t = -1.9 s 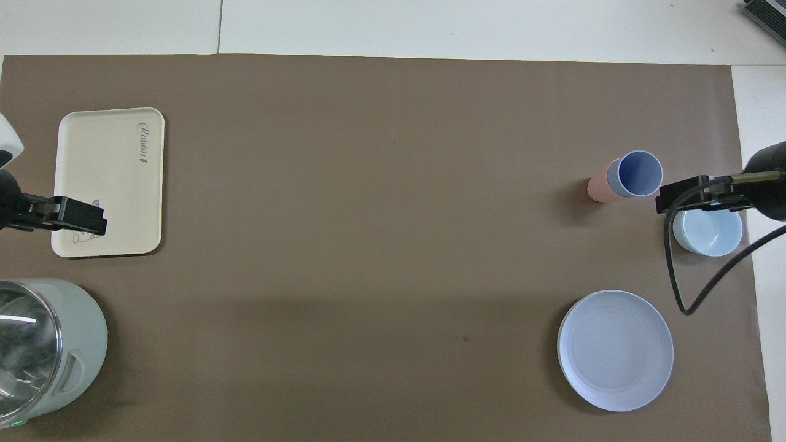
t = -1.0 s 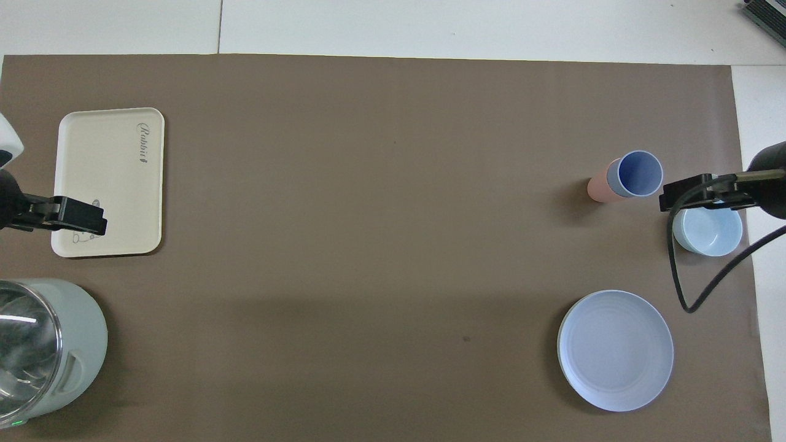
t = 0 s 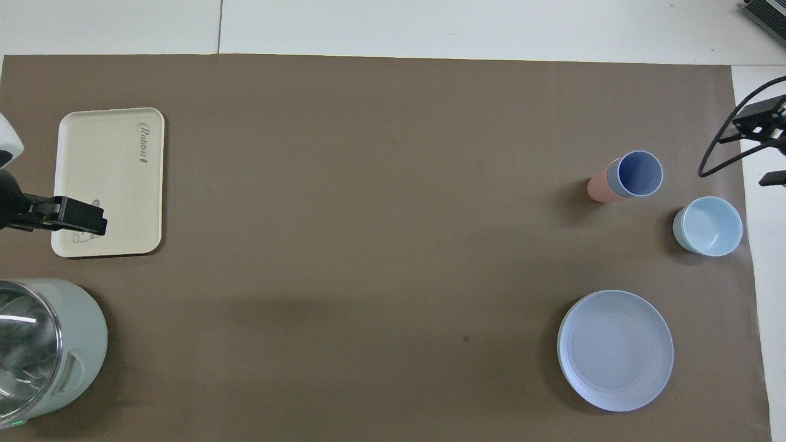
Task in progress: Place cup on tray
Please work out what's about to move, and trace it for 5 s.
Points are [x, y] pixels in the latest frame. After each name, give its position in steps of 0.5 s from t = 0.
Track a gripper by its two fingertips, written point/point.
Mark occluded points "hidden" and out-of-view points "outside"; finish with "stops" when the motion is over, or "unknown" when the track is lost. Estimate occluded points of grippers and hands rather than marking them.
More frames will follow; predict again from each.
blue cup: [629, 177] [629, 177] [629, 177] [629, 177] [629, 177] [629, 177] [627, 180] [622, 174] [624, 176] [586, 182] [532, 180]
pink cup: [614, 182] [614, 182] [614, 182] [614, 182] [614, 182] [614, 182] [612, 185] [607, 182] [607, 183] [574, 186] [528, 185]
robot's right gripper: [765, 177]/[727, 137] [756, 166]/[737, 120] [727, 165]/[718, 122] [682, 170]/[677, 130] [647, 195]/[640, 157] [624, 206]/[619, 168] [611, 207]/[608, 169] [597, 201]/[596, 164] [597, 203]/[595, 166] [566, 205]/[562, 166] [513, 215]/[508, 174]

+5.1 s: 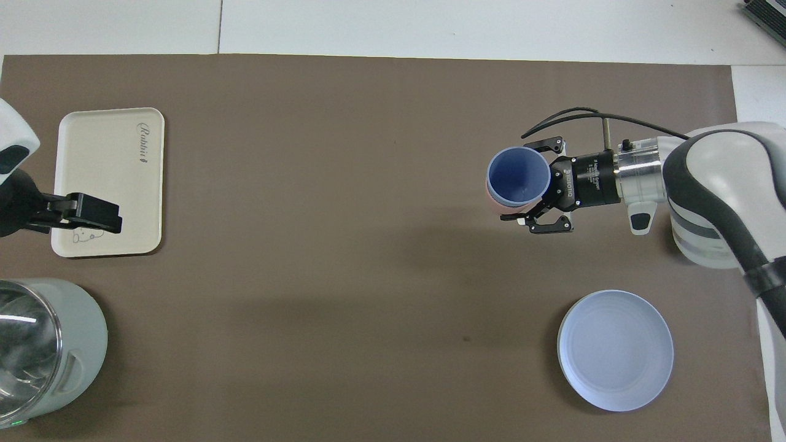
blue cup: [517, 178] [460, 189] [434, 203] [413, 207] [408, 207] [400, 209] [363, 196] [277, 166] [183, 189] [121, 189] [108, 205]
pink cup: [516, 184] [462, 194] [441, 210] [423, 212] [420, 214] [421, 215] [427, 209] [445, 192] [520, 167] [585, 172] [595, 178]
robot's left gripper: [114, 225]/[46, 225] [261, 189]/[205, 222] [372, 199]/[331, 233] [392, 198]/[356, 234] [404, 224]/[380, 244] [385, 228]/[380, 231] [338, 212]/[335, 215] [246, 181]/[245, 184] [145, 205]/[143, 206] [92, 197]/[90, 198] [79, 214]/[77, 215]
robot's right gripper: [501, 215]/[498, 172] [451, 224]/[448, 179] [436, 242]/[433, 193] [418, 243]/[416, 193] [415, 242]/[413, 193] [416, 244]/[414, 195] [417, 242]/[415, 193] [434, 226]/[435, 178] [516, 194]/[522, 150] [569, 195]/[573, 155] [579, 202]/[582, 165]

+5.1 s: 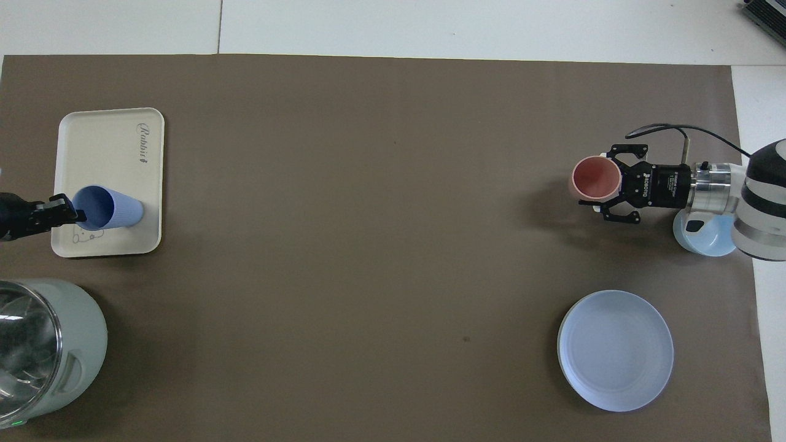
pink cup: [596, 179] [584, 183] [569, 186] stops
robot's left gripper: [79, 215]/[78, 216] [83, 201]/[59, 213] [79, 183]/[32, 196] [154, 225]/[98, 220] [179, 237]/[120, 232] [145, 208]/[81, 205] [130, 214]/[63, 210] [102, 215]/[35, 213] [99, 219]/[31, 216] stops
robot's right gripper: [577, 200]/[581, 163] [567, 202]/[570, 166] [551, 205]/[556, 170] [549, 204]/[554, 160] [591, 216]/[593, 173] [649, 213]/[627, 174] [653, 202]/[604, 181] [674, 207]/[614, 199] [723, 188]/[654, 178] [720, 192]/[652, 184] [713, 195]/[645, 192]

